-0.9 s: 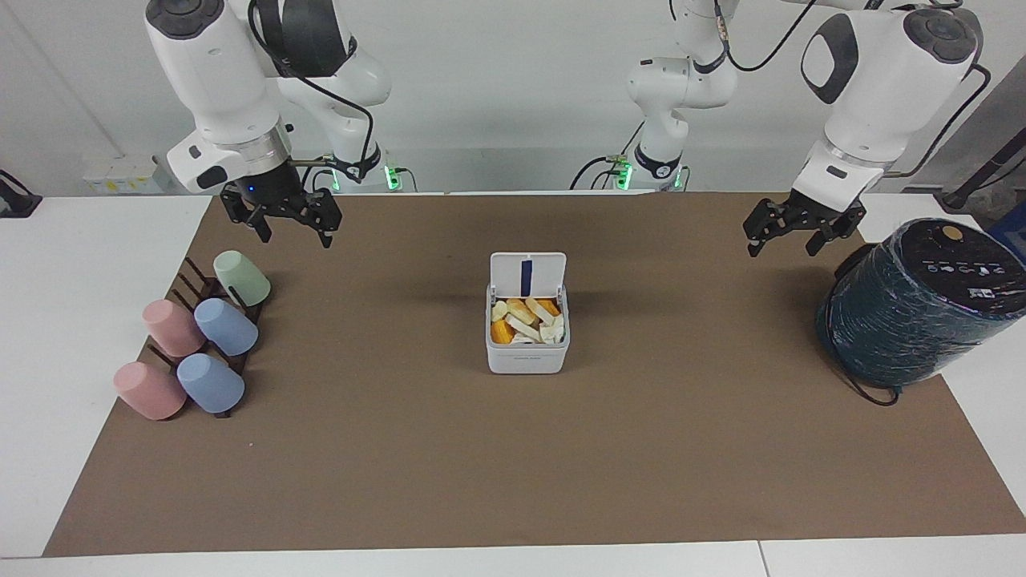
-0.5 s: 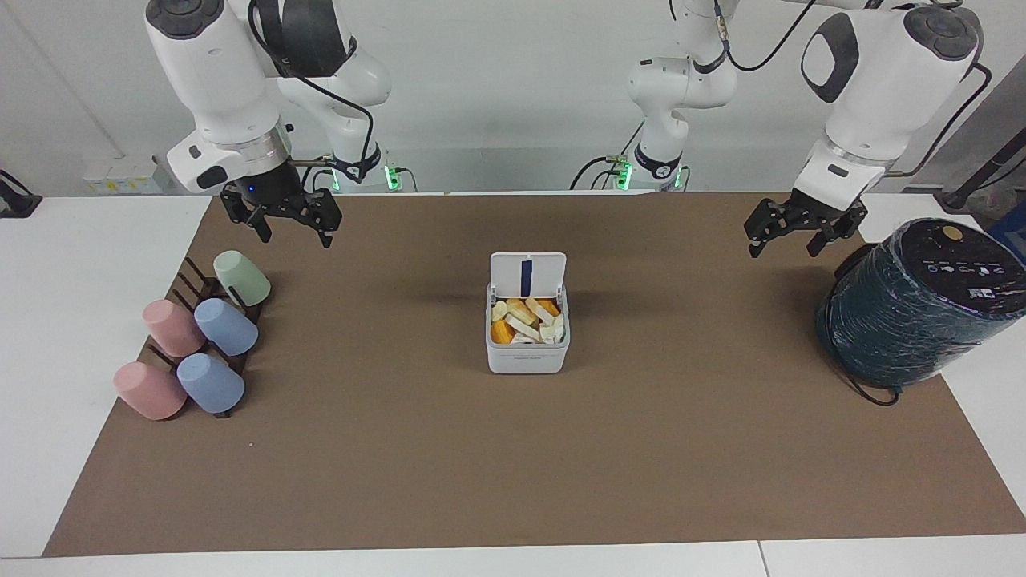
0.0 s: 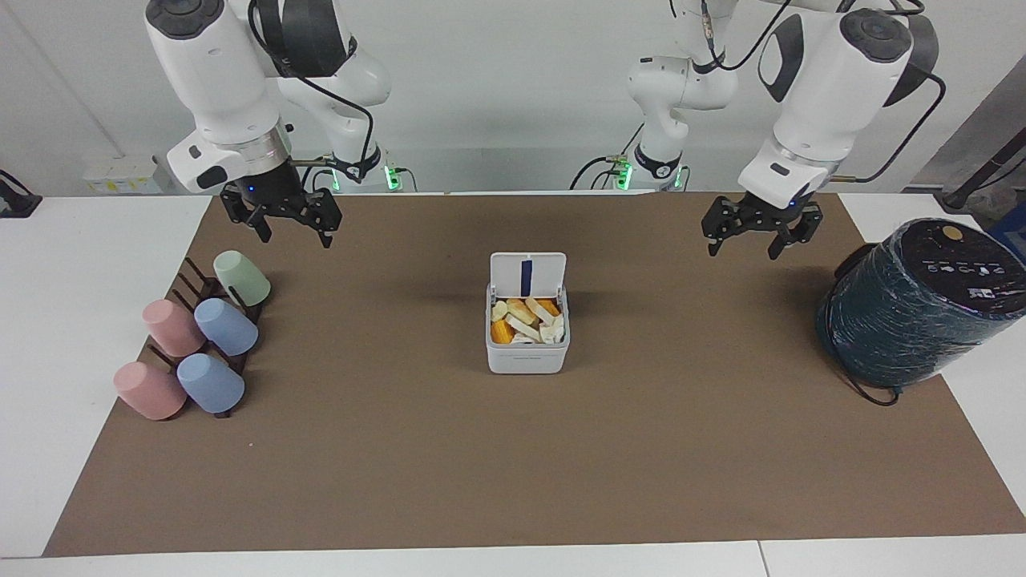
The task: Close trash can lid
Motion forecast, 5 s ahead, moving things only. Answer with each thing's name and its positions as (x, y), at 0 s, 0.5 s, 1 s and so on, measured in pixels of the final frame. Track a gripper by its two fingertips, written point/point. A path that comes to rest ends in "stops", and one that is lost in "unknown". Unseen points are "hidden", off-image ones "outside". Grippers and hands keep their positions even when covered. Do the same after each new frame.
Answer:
white trash can lid: (527, 274) (527, 274) (527, 274) (527, 278) (527, 289) (527, 300) (527, 313) stops
right gripper: (712, 253)/(773, 258) (644, 250)/(671, 252) (584, 244)/(591, 244) (546, 251)/(550, 251) (538, 285)/(542, 285) (537, 309)/(542, 309) (527, 341)/(532, 342) (545, 338)/(550, 339) (655, 316)/(660, 316) (725, 288)/(741, 287) (734, 269)/(776, 266)

